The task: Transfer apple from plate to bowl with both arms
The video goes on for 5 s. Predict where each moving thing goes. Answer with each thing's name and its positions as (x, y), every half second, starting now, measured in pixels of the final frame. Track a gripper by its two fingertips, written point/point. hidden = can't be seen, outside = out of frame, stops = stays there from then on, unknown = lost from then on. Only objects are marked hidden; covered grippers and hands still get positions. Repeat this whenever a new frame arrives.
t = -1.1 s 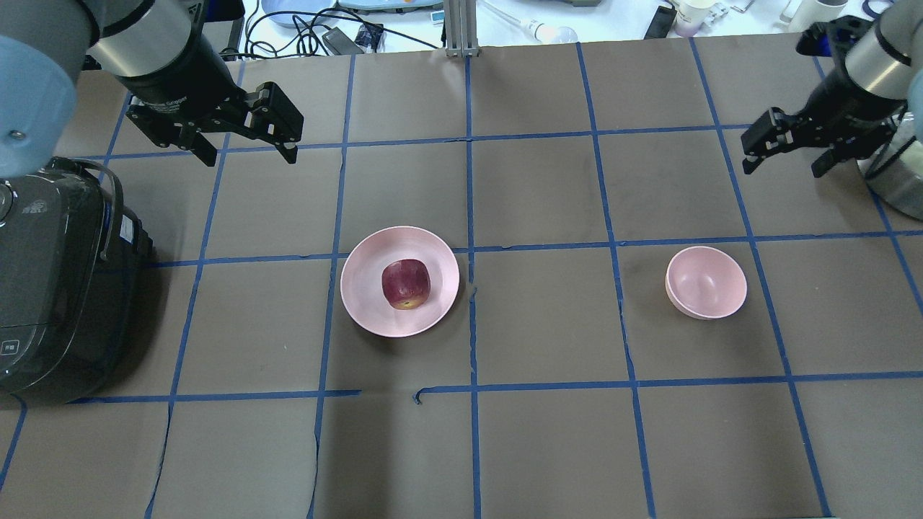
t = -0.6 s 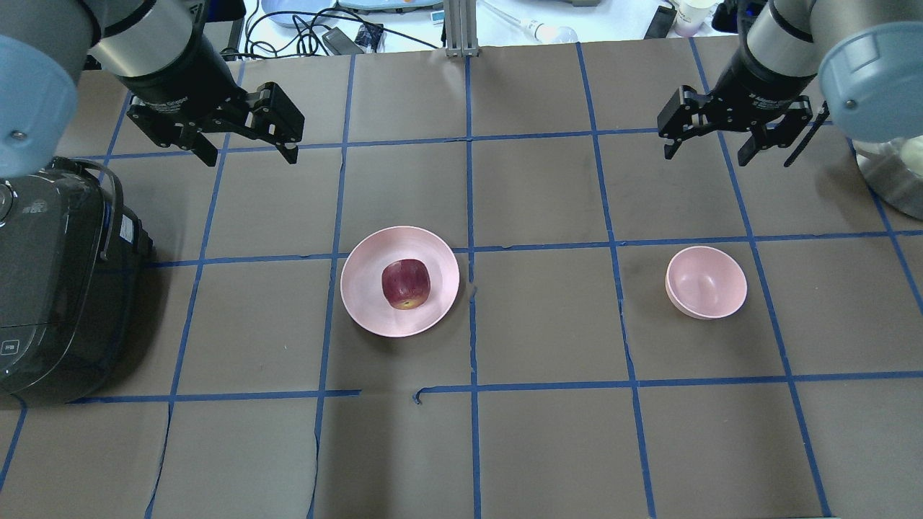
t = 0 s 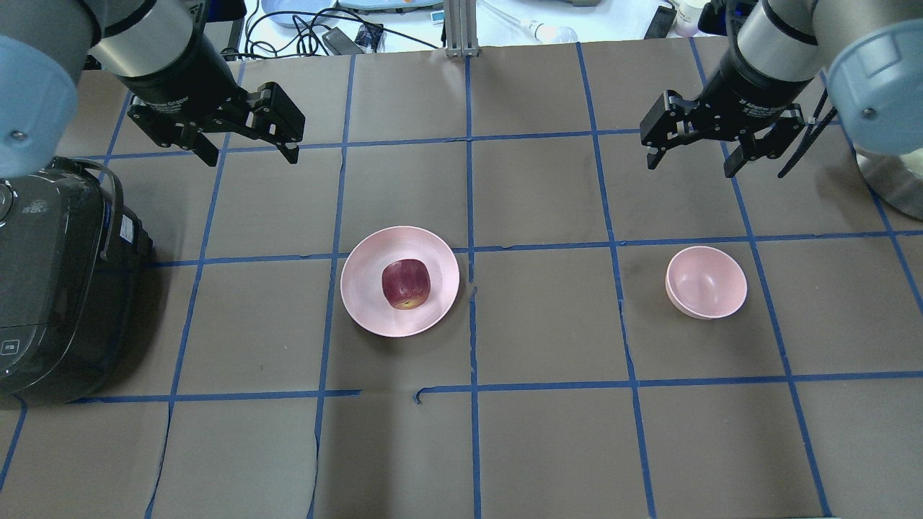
red apple: (405, 284) (405, 284) (405, 284) (405, 284) (405, 284) (405, 284) (405, 284) (406, 281) (408, 262) (425, 219) (456, 194)
small pink bowl: (705, 283) (705, 283) (705, 283) (705, 283) (705, 283) (705, 283) (705, 283) (705, 283) (705, 283) (688, 267) (642, 246)
robot's left gripper: (220, 161)/(294, 158) (220, 161)/(294, 158) (220, 161)/(294, 158) (220, 161)/(294, 158) (244, 181)/(314, 178) (323, 239)/(384, 230) (371, 271)/(425, 260) (381, 291)/(433, 281) (386, 269)/(430, 261) (402, 226)/(446, 207) (443, 211)/(477, 175)
robot's right gripper: (652, 164)/(722, 172) (662, 178)/(737, 186) (663, 184)/(738, 196) (654, 192)/(729, 203) (653, 197)/(729, 201) (731, 189)/(804, 194) (743, 213)/(807, 221) (720, 263)/(776, 273) (706, 283)/(750, 293) (712, 280)/(721, 283) (662, 253)/(664, 254)

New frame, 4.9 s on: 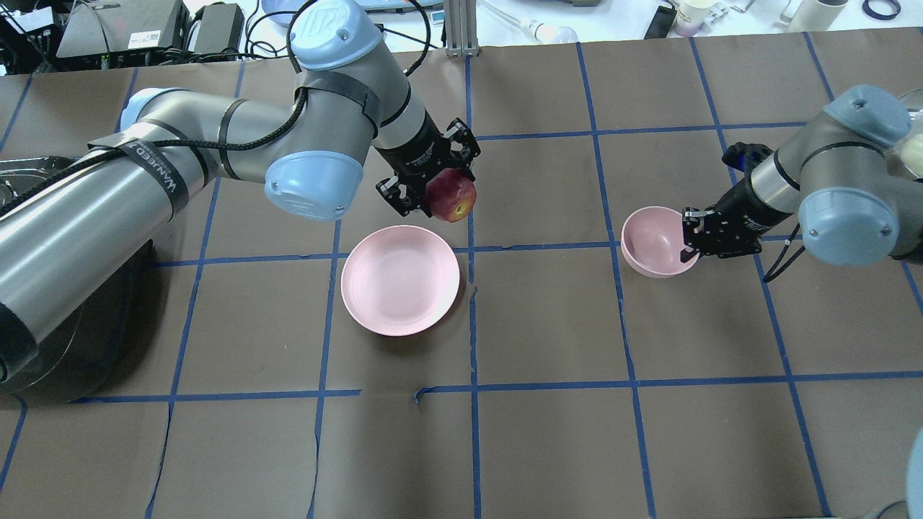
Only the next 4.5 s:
red apple: (450, 195) (469, 192) (489, 190) (501, 201) (512, 220) (522, 258) (525, 277) stops
small pink bowl: (659, 242) (598, 255) (537, 268) (531, 274) stops
robot's left gripper: (432, 212)/(469, 179) (468, 213)/(496, 170) (475, 215)/(501, 172) (486, 224)/(513, 182) (508, 260)/(538, 221) (516, 285)/(545, 250) (497, 265)/(533, 225) (471, 200)/(515, 156) (416, 184)/(475, 136) (287, 156)/(361, 147)
robot's right gripper: (683, 258)/(685, 258) (595, 258)/(597, 259) (563, 285)/(565, 286) (561, 269)/(589, 277) (599, 227)/(656, 240) (634, 179)/(700, 189) (631, 165)/(701, 174) (639, 152)/(712, 162) stops

